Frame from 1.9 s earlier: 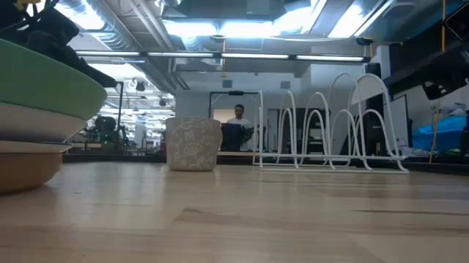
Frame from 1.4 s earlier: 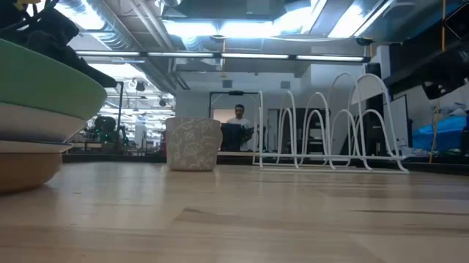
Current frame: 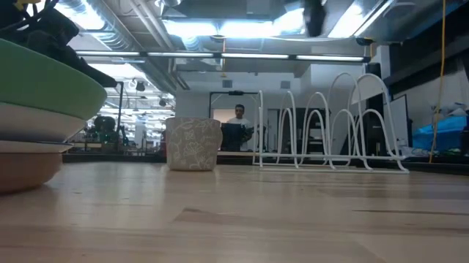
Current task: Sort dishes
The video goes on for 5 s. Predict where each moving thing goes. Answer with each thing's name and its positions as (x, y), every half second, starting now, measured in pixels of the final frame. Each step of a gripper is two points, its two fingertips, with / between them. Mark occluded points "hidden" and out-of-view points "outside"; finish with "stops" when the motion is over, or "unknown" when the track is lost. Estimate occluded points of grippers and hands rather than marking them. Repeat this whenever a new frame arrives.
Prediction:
green plate: (22, 82) (22, 82) (22, 82) (22, 82) (22, 82) (22, 82) (15, 88) (29, 79) (73, 47) (118, 14) (187, 1)
robot's left gripper: (117, 85)/(114, 82) (116, 85)/(115, 81) (116, 86)/(115, 81) (116, 86)/(115, 81) (116, 86)/(115, 81) (116, 86)/(115, 80) (117, 85)/(115, 80) (117, 85)/(115, 80) (119, 76)/(118, 70) (120, 20)/(118, 11) (116, 7)/outside
robot's right gripper: outside (131, 27)/(143, 48) (104, 73)/(120, 94) (99, 77)/(115, 98) (96, 76)/(112, 99) (98, 76)/(113, 98) (56, 92)/(74, 118) (58, 111)/(59, 111) (78, 83)/(79, 84) (162, 44)/(162, 45) outside

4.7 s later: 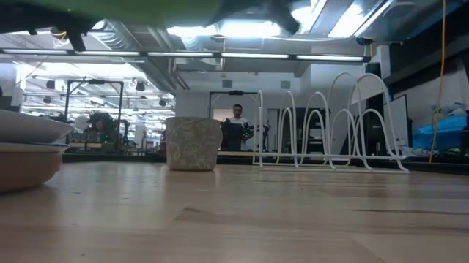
green plate: (136, 1) (221, 0) (296, 5) (320, 6) (329, 12) (338, 19) (347, 26) (365, 15) (350, 36) stops
robot's left gripper: (115, 5)/outside (118, 11)/(115, 1) (121, 22)/(118, 12) (121, 22)/(119, 13) (131, 25)/(128, 15) (168, 5)/outside outside (220, 11)/(223, 3) (223, 19)/(226, 13) (223, 20)/(226, 13) (222, 24)/(226, 18)
robot's right gripper: (209, 17)/(209, 18) outside outside outside (376, 1)/(376, 1) (378, 17)/(378, 17) (388, 8)/(388, 8) outside (384, 12)/(384, 12) outside (379, 8)/(379, 8)

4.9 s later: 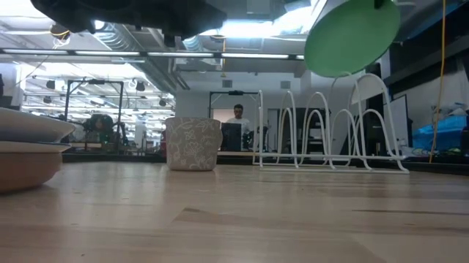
green plate: (352, 36) (347, 44) (339, 50) (332, 57) (331, 58) (330, 59) (328, 60) (328, 60) (327, 59) stops
white wire dish rack: (330, 128) (330, 128) (332, 126) (334, 124) (338, 123) (344, 123) (349, 123) (351, 123) (354, 122) (357, 122) (360, 121)
robot's left gripper: (222, 22)/(226, 16) (220, 33)/(225, 29) (223, 39)/(227, 35) (235, 62)/(237, 64) (249, 79)/(248, 86) (260, 76)/(259, 85) (263, 76)/(261, 84) (262, 80)/(262, 82) (268, 73)/(265, 83) (270, 88)/(268, 93) (268, 87)/(268, 87)
robot's right gripper: (380, 7)/(380, 7) (372, 13)/(372, 13) (358, 26)/(358, 26) (356, 29)/(356, 29) (356, 30)/(356, 29) (355, 30)/(355, 30) (354, 32)/(354, 32) stops

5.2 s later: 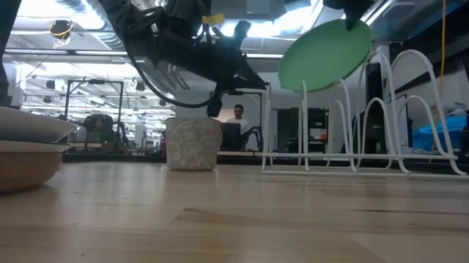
green plate: (325, 56) (319, 39) (319, 16) (313, 10) (312, 25) (313, 33) (310, 32) (311, 29) (311, 27) (306, 26) (303, 23)
white wire dish rack: (361, 121) (352, 123) stops
robot's left gripper: (267, 87)/(267, 87) (263, 88)/(263, 88) (258, 88)/(258, 88) (256, 87)/(256, 90) (247, 68)/(246, 79) (265, 32)/(265, 44) (267, 36)/(267, 47) (269, 31)/(269, 42) (271, 21)/(271, 33) (270, 30)/(270, 41) (275, 42)/(274, 51)
robot's right gripper: (352, 29)/(352, 29) (350, 16)/(350, 16) (354, 4)/(354, 4) (350, 4)/(350, 4) (346, 14)/(346, 14) (345, 28)/(345, 28) (343, 27)/(343, 27) (343, 27)/(343, 27) (342, 26)/(342, 26) (341, 26)/(341, 26) (330, 26)/(331, 26)

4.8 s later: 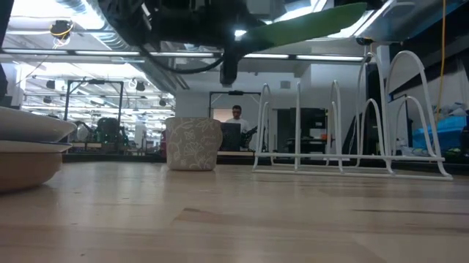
green plate: (303, 26) (302, 17) (301, 8) (310, 5) (335, 3) (354, 6) (344, 27) (337, 41) (333, 46) (330, 53) (328, 61)
white wire dish rack: (352, 123) (352, 123) (352, 123) (352, 123) (352, 123) (350, 123) (341, 123) (331, 123) (321, 123) (314, 123) (309, 123)
robot's left gripper: (274, 32)/(274, 44) (278, 36)/(277, 39) (279, 28)/(279, 31) outside outside outside outside outside (321, 5)/(323, 2) (320, 8)/(321, 4) (321, 15)/(323, 11)
robot's right gripper: (334, 27)/(334, 27) (329, 25)/(330, 26) (319, 17)/(323, 22) (327, 6)/(331, 7) outside outside outside (339, 0)/outside outside (403, 59)/(408, 61) (379, 88)/(384, 89)

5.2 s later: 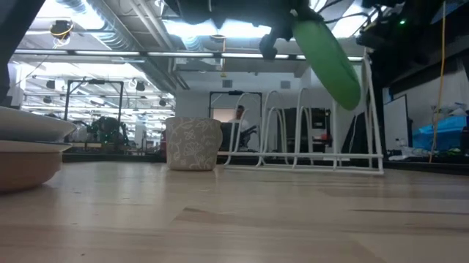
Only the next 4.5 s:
green plate: (327, 64) (323, 96) (325, 111) (330, 115) (332, 114) stops
white wire dish rack: (306, 123) (295, 124) stops
robot's left gripper: (320, 23)/(322, 19) (320, 58)/(323, 53) (316, 61)/(323, 54) (303, 57)/(312, 47) (292, 9)/(301, 1) outside outside outside outside outside
robot's right gripper: (370, 91)/(375, 91) (357, 96)/(362, 96) (357, 98)/(363, 98) (357, 99)/(362, 99) (359, 99)/(364, 98) (371, 103)/(376, 102) (374, 106)/(378, 106) (394, 101)/(396, 105) (364, 43)/(364, 55) outside/(256, 18)

